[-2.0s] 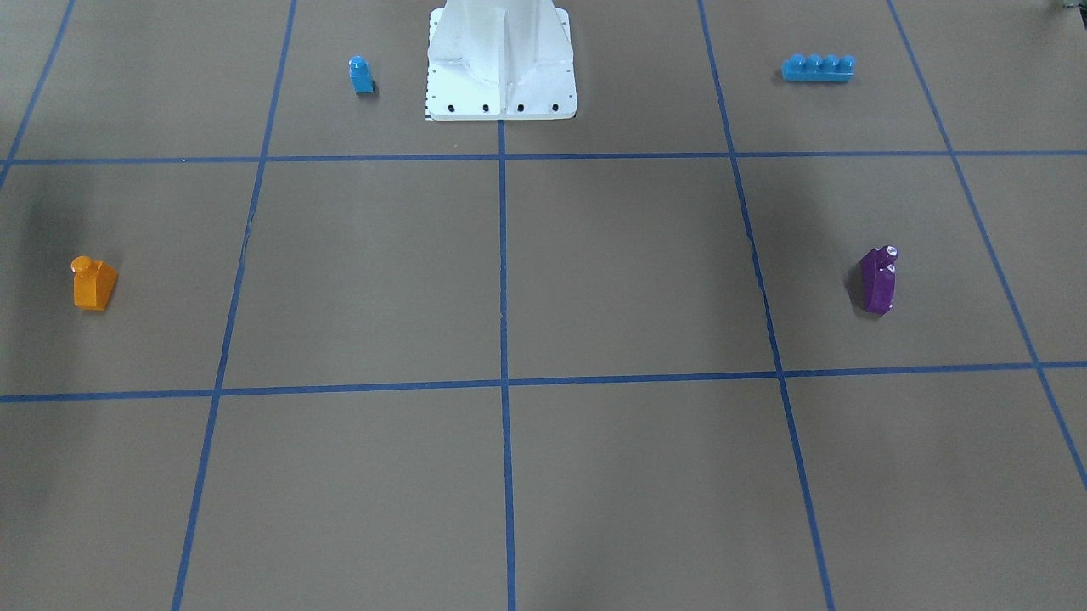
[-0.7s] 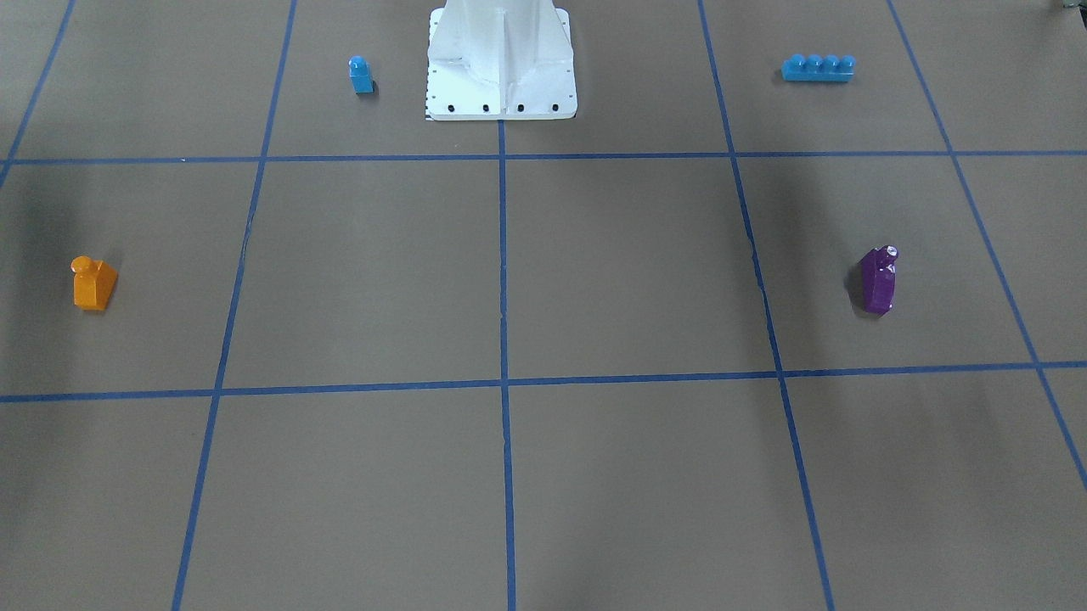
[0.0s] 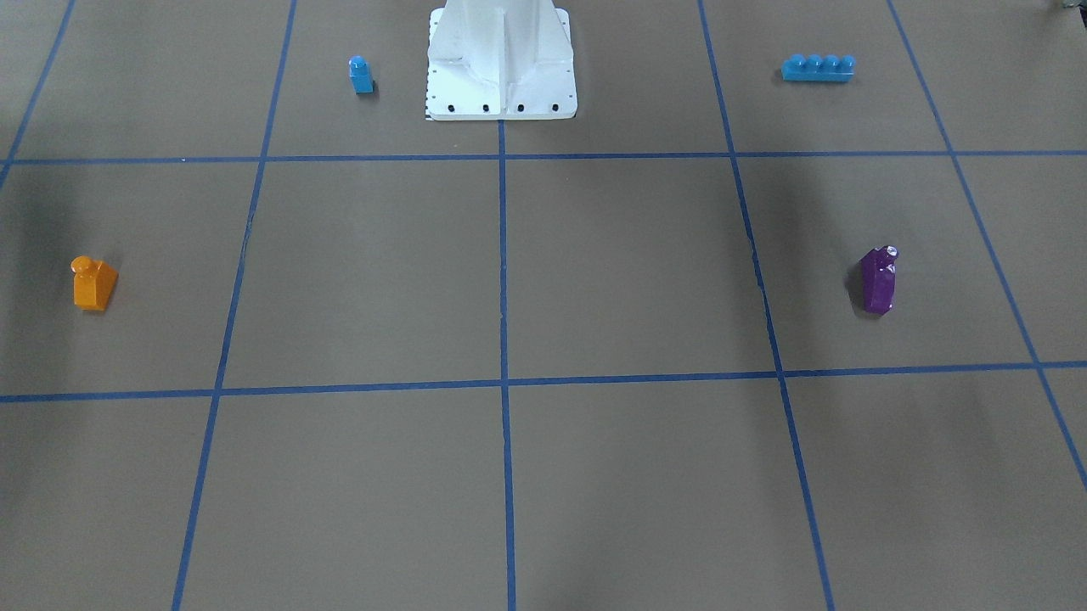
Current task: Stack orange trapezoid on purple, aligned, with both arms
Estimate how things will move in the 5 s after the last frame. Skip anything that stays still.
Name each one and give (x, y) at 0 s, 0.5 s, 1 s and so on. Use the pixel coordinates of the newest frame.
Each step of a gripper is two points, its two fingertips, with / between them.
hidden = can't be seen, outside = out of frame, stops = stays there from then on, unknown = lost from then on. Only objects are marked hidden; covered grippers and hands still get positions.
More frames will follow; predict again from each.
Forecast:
purple trapezoid block: (878, 280) (878, 280) (878, 280) (878, 280) (878, 280) (878, 280) (878, 280) (829, 280) (744, 281) (660, 282) (580, 287)
robot's left gripper: outside outside outside outside/(1030, 273) (991, 290)/(932, 279) (912, 286)/(856, 279) (901, 282)/(850, 276) (898, 281)/(855, 277) (857, 288)/(836, 287) (691, 281)/(668, 278) (551, 283)/(528, 281)

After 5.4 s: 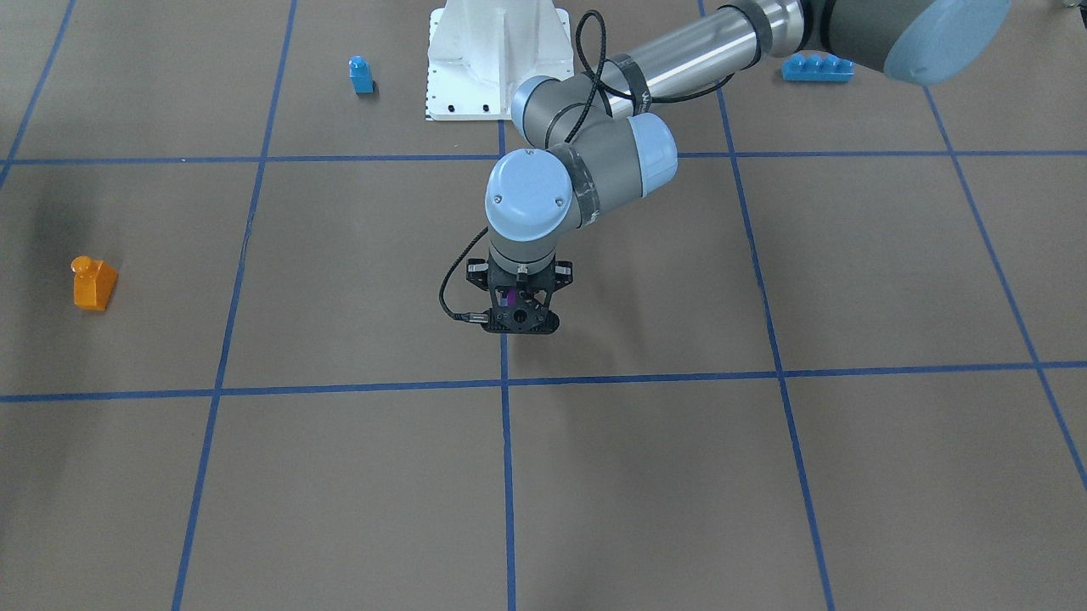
orange trapezoid block: (93, 283) (93, 283) (93, 283) (93, 283) (93, 283) (93, 283) (93, 283) (93, 283) (93, 283) (98, 285) (157, 303)
robot's left gripper: (527, 295)/(504, 294) (515, 293)/(493, 293) (512, 293)/(491, 293) (513, 292)/(489, 292) (531, 298)/(476, 298) (541, 309)/(479, 310) (542, 310)/(480, 311) (542, 309)/(479, 310) (539, 307)/(476, 308) (540, 306)/(476, 307) (588, 305)/(523, 303)
robot's right gripper: outside outside outside outside outside (37, 315)/outside (76, 306)/(19, 301) (105, 292)/(49, 289) (115, 278)/(64, 278) (113, 282)/(93, 282) (171, 298)/(148, 298)

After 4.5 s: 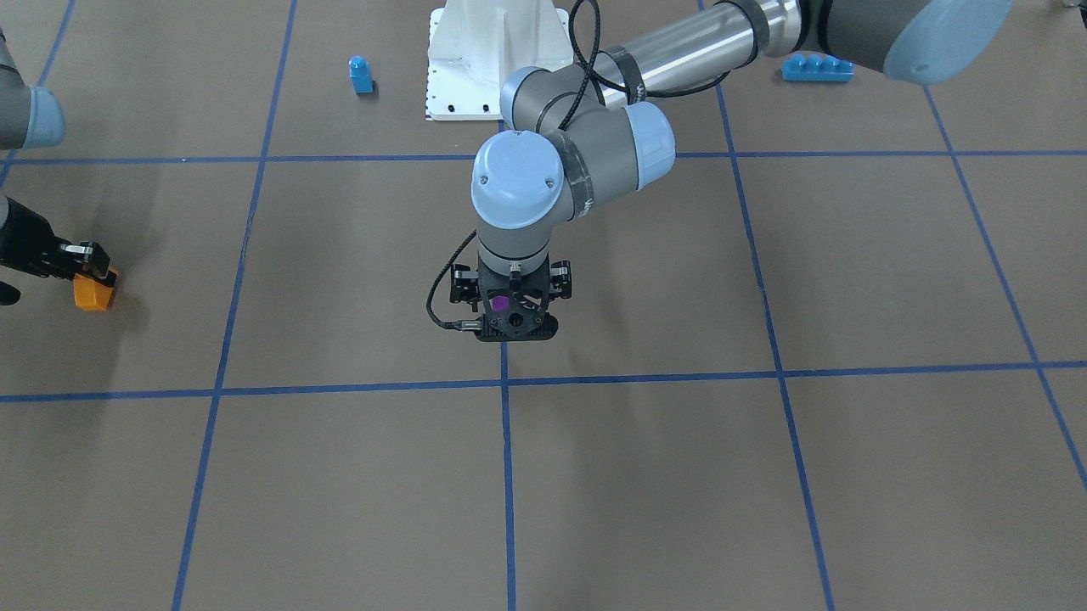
orange trapezoid block: (93, 283) (153, 302) (275, 288) (407, 269) (490, 259) (492, 260) stops
robot's left gripper: (540, 306)/(476, 308) (582, 306)/(516, 304) (698, 303)/(634, 295) (766, 304)/(703, 296) stops
robot's right gripper: (112, 282)/(92, 282) (163, 296)/(141, 296) (349, 282)/(325, 282) (479, 256)/(456, 256) (507, 258)/(485, 257) (507, 263)/(485, 262) stops

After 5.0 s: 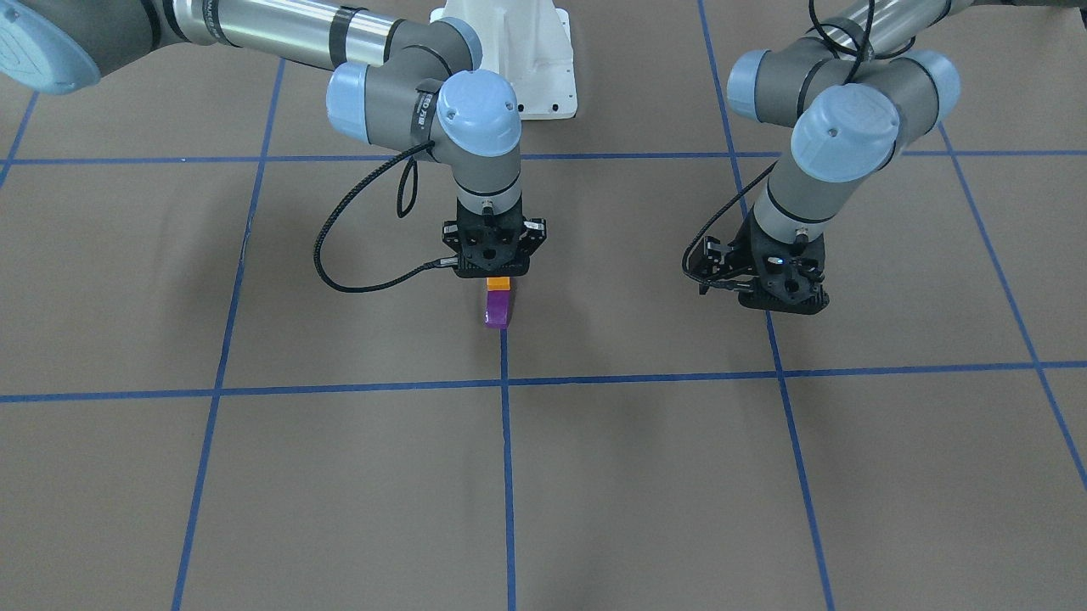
robot's left gripper: (768, 299)/(704, 291) (767, 297)/(703, 289) (766, 296)/(702, 288) (766, 294)/(701, 286) (765, 291)/(700, 284) (764, 290)/(699, 283) (827, 284)/(760, 275) (992, 278)/(920, 265) outside/(1064, 264) outside outside
robot's right gripper: (511, 268)/(489, 268) (508, 271)/(486, 272) (506, 274)/(485, 275) (505, 276)/(484, 276) (506, 275)/(484, 276) (527, 268)/(467, 270) (407, 282)/(341, 280) (127, 306)/(53, 307) outside outside outside

